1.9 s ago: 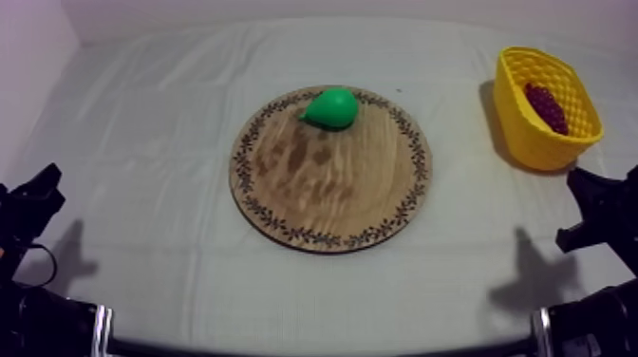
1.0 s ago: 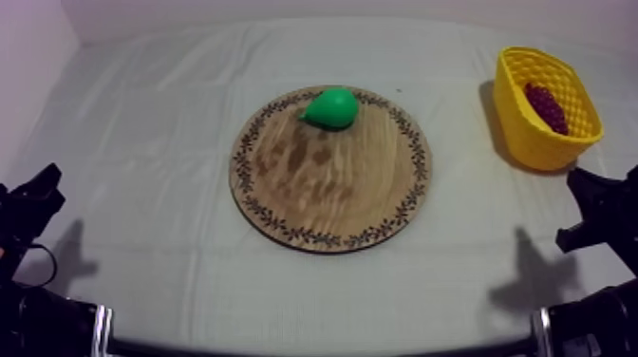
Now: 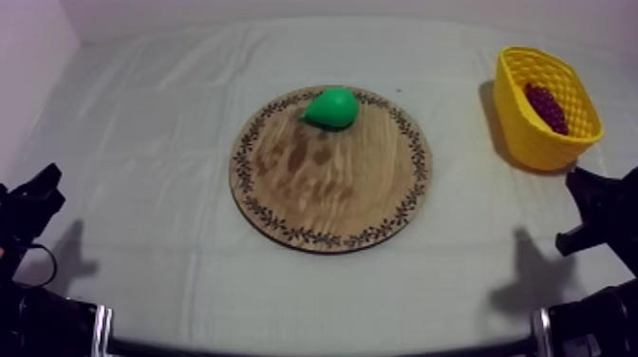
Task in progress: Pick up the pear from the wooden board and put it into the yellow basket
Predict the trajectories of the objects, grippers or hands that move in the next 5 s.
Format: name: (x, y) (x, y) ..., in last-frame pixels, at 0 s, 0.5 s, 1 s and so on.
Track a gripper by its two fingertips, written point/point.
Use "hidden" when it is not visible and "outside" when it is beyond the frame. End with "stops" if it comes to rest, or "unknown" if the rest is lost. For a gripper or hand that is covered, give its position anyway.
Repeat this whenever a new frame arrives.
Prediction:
robot's right gripper: (573, 179)/(578, 177) (581, 164)/(582, 163) (599, 89)/(600, 89) outside outside outside (387, 11)/(387, 11) (362, 24)/(362, 24) (358, 43)/(363, 31) (347, 73)/(365, 28) (346, 97)/(361, 52)

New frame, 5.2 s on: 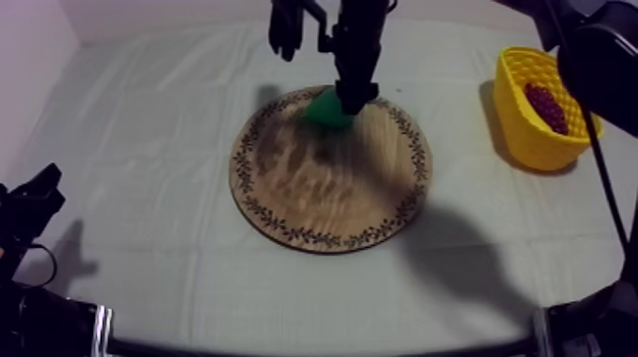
green pear: (332, 108) (332, 108) (331, 108) (329, 109) (328, 100) (337, 75) (358, 34) (408, 7) hidden hidden (561, 48)
robot's right gripper: (344, 107)/(358, 62) (337, 116)/(350, 73) (335, 129)/(348, 87) (331, 126)/(342, 91) (330, 106)/(341, 74) (338, 89)/(350, 56) (358, 43)/(376, 11) (403, 3)/outside outside outside (556, 45)/(593, 45)

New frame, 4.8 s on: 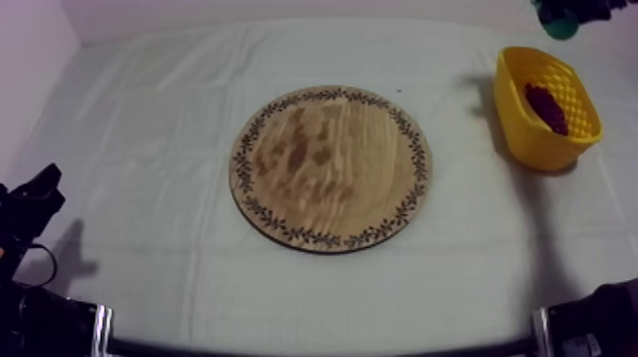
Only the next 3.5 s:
green pear: (557, 20) (567, 91) hidden hidden hidden hidden hidden hidden
robot's right gripper: (546, 19)/(583, 18) (552, 91)/(588, 89) (536, 95)/(577, 94) (539, 78)/(581, 71) (552, 89)/(586, 75) (576, 156)/(594, 147) (580, 171)/(582, 170) (578, 173)/(578, 172)

